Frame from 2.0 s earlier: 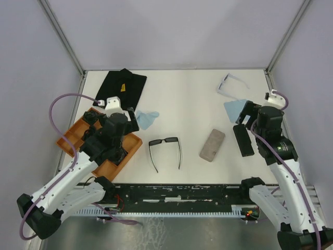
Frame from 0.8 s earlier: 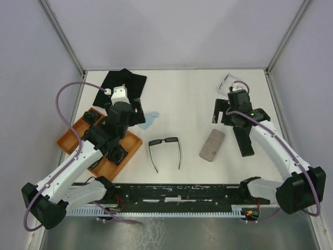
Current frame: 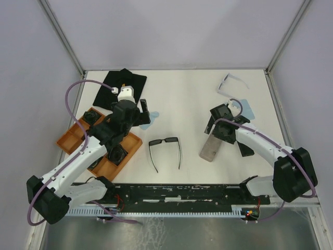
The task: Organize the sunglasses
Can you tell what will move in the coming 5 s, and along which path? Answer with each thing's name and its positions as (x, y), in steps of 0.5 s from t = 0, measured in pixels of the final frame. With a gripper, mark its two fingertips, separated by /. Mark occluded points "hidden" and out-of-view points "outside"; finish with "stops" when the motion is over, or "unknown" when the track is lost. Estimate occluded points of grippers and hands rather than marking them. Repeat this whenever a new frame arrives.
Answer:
grey glasses case with green lining: (212, 145) (212, 145) (212, 145) (212, 144) (206, 134) (189, 115) (176, 110) (176, 111) (177, 116) (174, 117) (174, 116)
robot's left gripper: (130, 115)/(148, 113) (136, 118)/(153, 118) (138, 118)/(155, 117) (138, 118)/(155, 117) (137, 112)/(153, 111) (140, 108)/(155, 109) (146, 101)/(157, 111) (155, 104)/(163, 120) (166, 106)/(169, 128) (167, 103)/(169, 125) (170, 103)/(171, 121)
robot's right gripper: (209, 133)/(225, 139) (210, 137)/(225, 145) (206, 140)/(220, 147) (207, 142)/(219, 147) (206, 129)/(219, 132) (184, 115)/(195, 113) (173, 113)/(179, 105) (175, 117)/(179, 106) (179, 126)/(178, 109) (177, 126)/(175, 110) (175, 125)/(174, 109)

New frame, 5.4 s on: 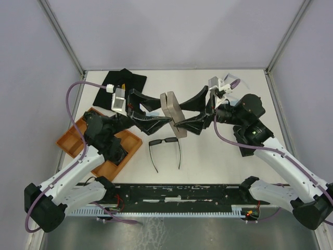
grey glasses case with green lining: (173, 115) (176, 109) (178, 105) (178, 106) (179, 104) (179, 103) (183, 102) (190, 102) (192, 113) (194, 121) (193, 125)
robot's left gripper: (170, 102)/(172, 117) (166, 95)/(174, 102) (161, 95)/(173, 104) (164, 95)/(175, 104) (170, 97)/(180, 103) (172, 98)/(181, 103) (173, 95)/(183, 100) (183, 96)/(193, 106) (192, 111)/(195, 122) (197, 116)/(198, 126) (197, 118)/(198, 128)
robot's right gripper: (176, 122)/(177, 107) (178, 108)/(187, 98) (182, 107)/(191, 99) (181, 109)/(190, 102) (181, 106)/(191, 100) (182, 106)/(192, 100) (201, 105)/(217, 98) (255, 103)/(273, 108) (265, 112)/(283, 115) (255, 111)/(274, 113) (246, 111)/(266, 112)

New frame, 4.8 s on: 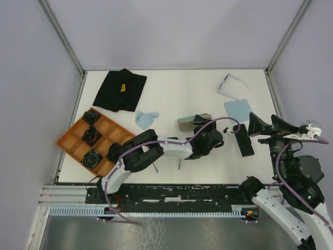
robot's left gripper: (198, 116)/(199, 126) (195, 119)/(197, 132) (193, 115)/(203, 130) (139, 103)/(157, 107) (124, 108)/(144, 110) stops
robot's right gripper: (250, 111)/(269, 113) (245, 111)/(265, 112) (247, 110)/(270, 106) (210, 109)/(229, 97) (190, 133)/(199, 120) (187, 133)/(192, 122) (189, 129)/(193, 120) (190, 127)/(192, 124) (190, 120)/(193, 118) (185, 108)/(195, 109) (199, 102)/(205, 102)

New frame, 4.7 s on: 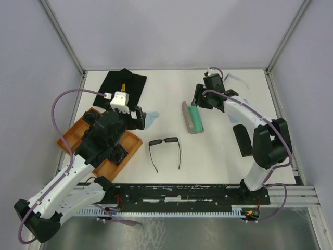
grey glasses case with green lining: (193, 118) (193, 118) (193, 118) (192, 117) (190, 117) (190, 117) (190, 117) (190, 117) (190, 117) (185, 113) (183, 110)
robot's right gripper: (193, 104)/(201, 105) (198, 107)/(203, 107) (197, 111)/(201, 111) (198, 113)/(199, 112) (197, 115)/(201, 117) (196, 106)/(203, 106) (192, 104)/(196, 103) (193, 107)/(196, 106) (195, 107)/(198, 106) (195, 109)/(197, 108) (197, 110)/(197, 110)

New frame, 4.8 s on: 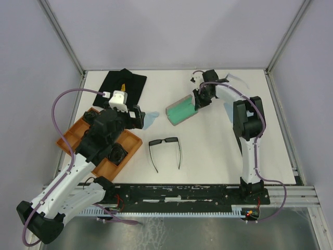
black sunglasses: (165, 152) (165, 152) (165, 152) (165, 152) (165, 152) (166, 151) (168, 149) (193, 130) (214, 117) (216, 108) (213, 106)
robot's right gripper: (196, 109)/(196, 109) (201, 113)/(201, 113) (197, 113)/(203, 114) (200, 113)/(207, 113) (183, 138)/(190, 137) (178, 148)/(182, 147) (180, 142)/(180, 142) (204, 124)/(204, 124) (235, 119)/(235, 119) (232, 103)/(232, 103) (225, 104)/(226, 104)

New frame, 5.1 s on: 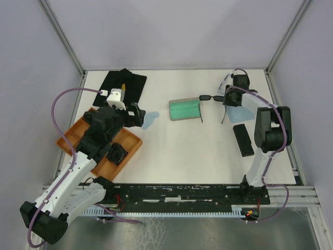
square blue cleaning cloth: (240, 111) (240, 111) (240, 111) (240, 111) (240, 111) (240, 111) (240, 111) (239, 111) (241, 112) (231, 121) (216, 132)
robot's right gripper: (224, 103)/(227, 104) (238, 101)/(245, 103) (247, 110)/(255, 113) (249, 111)/(255, 114) (231, 103)/(238, 105) (229, 105)/(235, 107) (228, 107)/(234, 108) (227, 109)/(232, 110) (231, 111)/(231, 111) (232, 111)/(232, 111) (211, 133)/(211, 133)

